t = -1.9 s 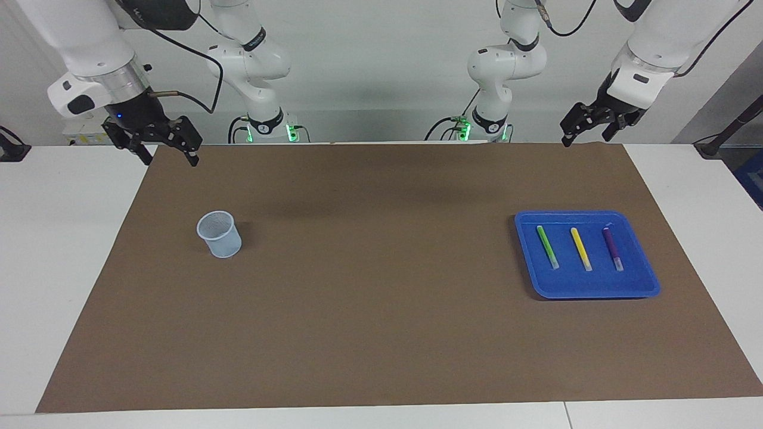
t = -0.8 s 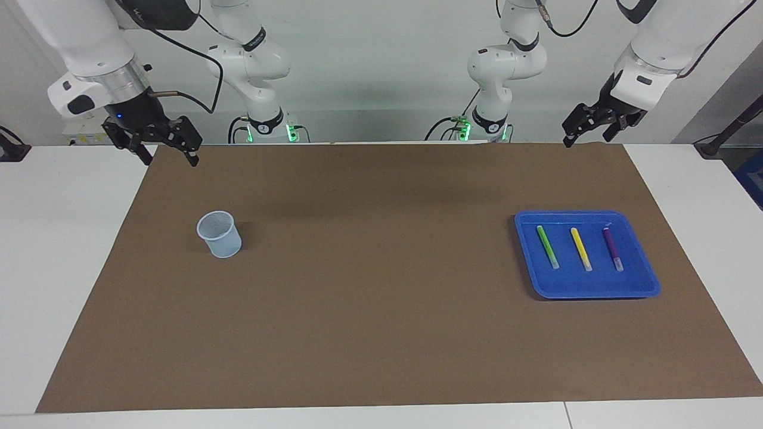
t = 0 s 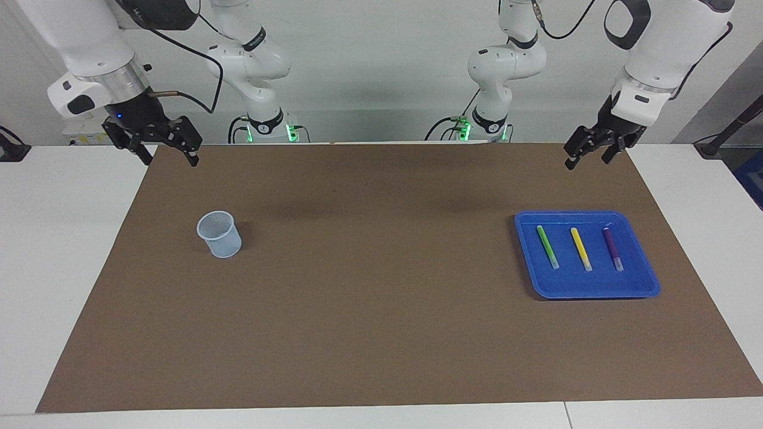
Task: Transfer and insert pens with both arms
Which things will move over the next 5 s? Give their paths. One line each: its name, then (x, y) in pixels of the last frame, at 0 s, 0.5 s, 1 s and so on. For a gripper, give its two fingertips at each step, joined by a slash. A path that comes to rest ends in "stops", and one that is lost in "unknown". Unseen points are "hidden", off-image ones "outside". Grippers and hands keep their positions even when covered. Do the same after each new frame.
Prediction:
robot's left gripper: (571, 167)/(605, 161) (564, 167)/(597, 161) (545, 180)/(574, 174) (549, 204)/(577, 197) (550, 230)/(577, 223) (545, 250)/(572, 244) (542, 256)/(569, 251) (542, 258)/(564, 255) (547, 258)/(557, 257) (550, 258)/(555, 257) (561, 254)/(566, 253)

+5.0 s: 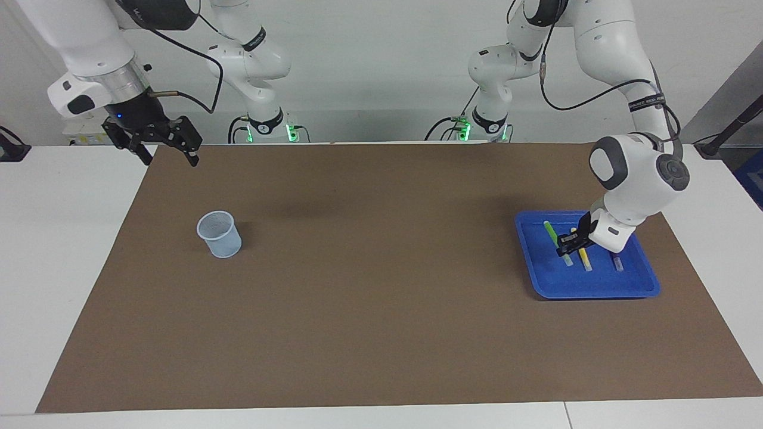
green pen: (558, 243) (551, 224) (515, 203) (490, 186) (451, 173) (437, 168) (429, 165) (427, 162) stops
robot's left gripper: (561, 254)/(566, 253) (560, 236)/(564, 233) (527, 216)/(528, 212) (501, 196)/(501, 191) (459, 185)/(458, 180) (448, 179)/(447, 174) (438, 174)/(437, 170) (437, 171)/(436, 166) stops
robot's right gripper: (151, 162)/(194, 163) (151, 162)/(194, 163) (151, 162)/(194, 163) (183, 162)/(223, 157) (244, 165)/(280, 157) (302, 168)/(336, 159) (357, 160)/(389, 151) (390, 162)/(421, 153) (410, 168)/(431, 163) (411, 168)/(431, 163) (417, 166)/(427, 164)

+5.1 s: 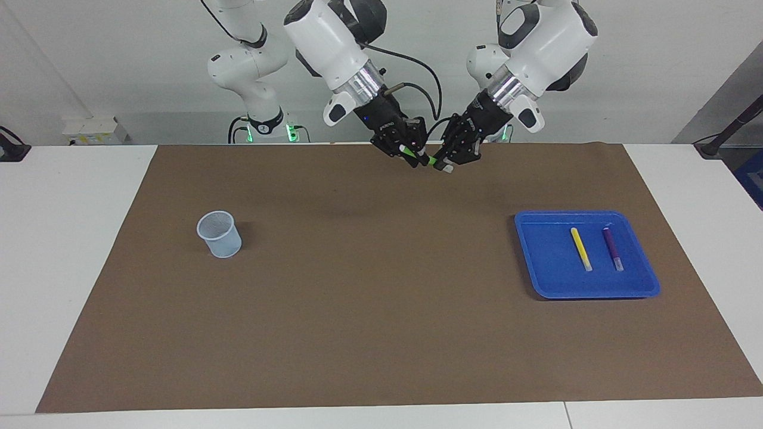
green pen: (427, 158) (427, 158) (427, 158) (419, 160) (352, 181) (258, 195) (228, 211) (214, 223) (218, 235) stops
robot's left gripper: (437, 168)/(435, 163) (437, 168)/(435, 163) (438, 168)/(435, 162) (452, 178)/(438, 156) (450, 171)/(449, 153) (515, 162)/(529, 153) (559, 161)/(580, 158) (580, 186)/(601, 183) (584, 222)/(605, 218) (579, 247)/(599, 244) (572, 252)/(592, 249)
robot's right gripper: (417, 166)/(427, 164) (419, 163)/(425, 162) (419, 163)/(425, 162) (411, 167)/(418, 165) (348, 186)/(356, 184) (255, 203)/(262, 199) (207, 222)/(215, 219) (213, 226)/(220, 222) (199, 230)/(226, 217) (202, 221)/(242, 206) (257, 204)/(296, 193)

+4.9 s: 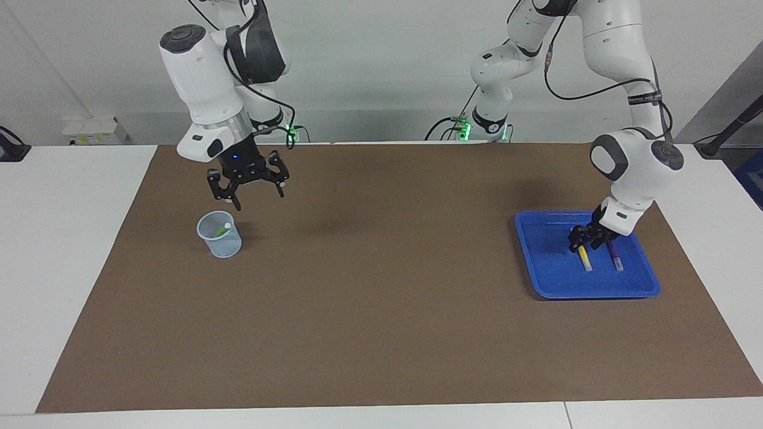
yellow pen: (582, 249) (582, 249) (581, 249) (579, 249) (576, 244) (563, 229) (538, 209) (505, 185) (465, 172) (443, 165) (438, 162)
robot's left gripper: (574, 251)/(594, 248) (570, 255)/(590, 253) (576, 257)/(590, 255) (580, 257)/(585, 257) (580, 254)/(585, 253) (568, 238)/(572, 236) (544, 217)/(545, 214) (513, 193)/(511, 189) (474, 180)/(471, 176) (450, 171)/(447, 167) (446, 169)/(443, 164)
robot's right gripper: (242, 208)/(282, 196) (300, 190)/(335, 185) (338, 178)/(369, 175) (379, 169)/(406, 166) (377, 170)/(405, 167) (376, 170)/(406, 164) (373, 170)/(404, 164) (375, 169)/(405, 162) (400, 155)/(430, 147) (419, 158)/(448, 148) (428, 163)/(444, 158)

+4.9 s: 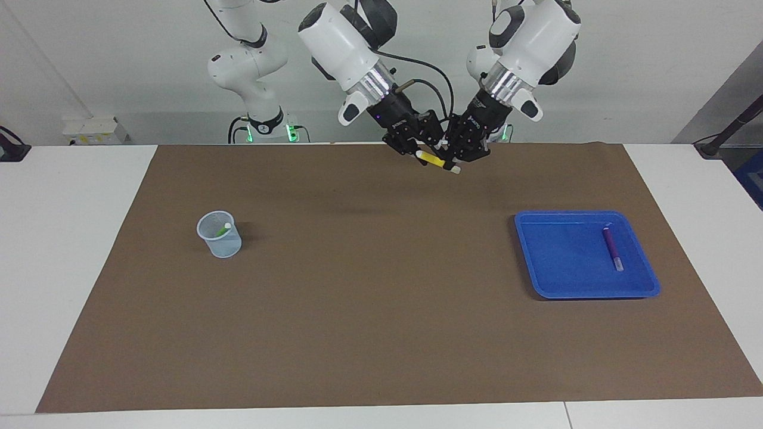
yellow pen: (438, 162) (439, 161) (435, 164) (387, 181) (309, 188) (231, 195) (208, 216) (216, 226) (219, 237) stops
robot's left gripper: (446, 169)/(443, 165) (449, 168)/(445, 164) (449, 170)/(444, 162) (456, 172)/(444, 155) (502, 162)/(506, 151) (548, 155)/(565, 152) (580, 169)/(600, 168) (592, 200)/(611, 199) (604, 225)/(623, 224) (610, 247)/(629, 245) (607, 255)/(625, 254)
robot's right gripper: (427, 163)/(445, 158) (432, 164)/(438, 162) (430, 166)/(436, 164) (388, 184)/(394, 182) (307, 196)/(314, 193) (233, 202)/(240, 198) (204, 220)/(211, 216) (215, 228)/(222, 224) (209, 231)/(229, 220) (218, 225)/(252, 207) (274, 213)/(308, 199)

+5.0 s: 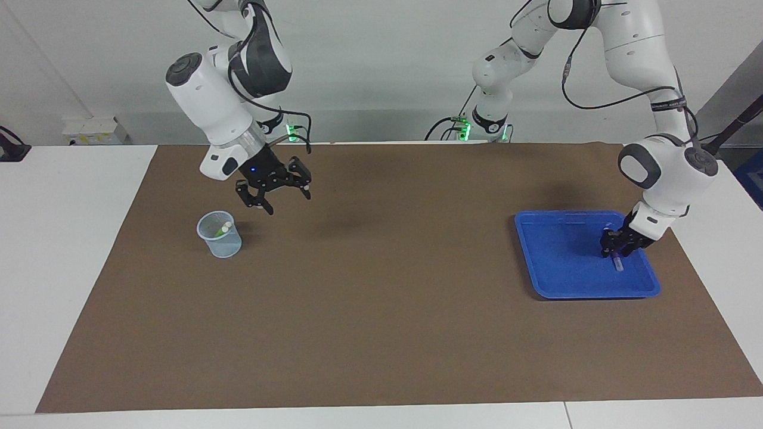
purple pen: (613, 249) (609, 250) (607, 248) (596, 239) (575, 223) (535, 200) (481, 176) (448, 169) (443, 168) stops
robot's left gripper: (607, 255)/(625, 254) (610, 259)/(616, 258) (611, 258)/(616, 258) (601, 251)/(605, 250) (582, 232)/(585, 229) (548, 207)/(548, 203) (491, 186)/(490, 182) (455, 176)/(453, 173) stops
robot's right gripper: (275, 212)/(309, 198) (323, 198)/(355, 190) (356, 185)/(385, 181) (364, 181)/(392, 178) (365, 180)/(394, 177) (365, 180)/(393, 177) (367, 182)/(393, 180) (395, 171)/(423, 163) (406, 166)/(431, 159) (410, 166)/(431, 159) (423, 162)/(438, 157)

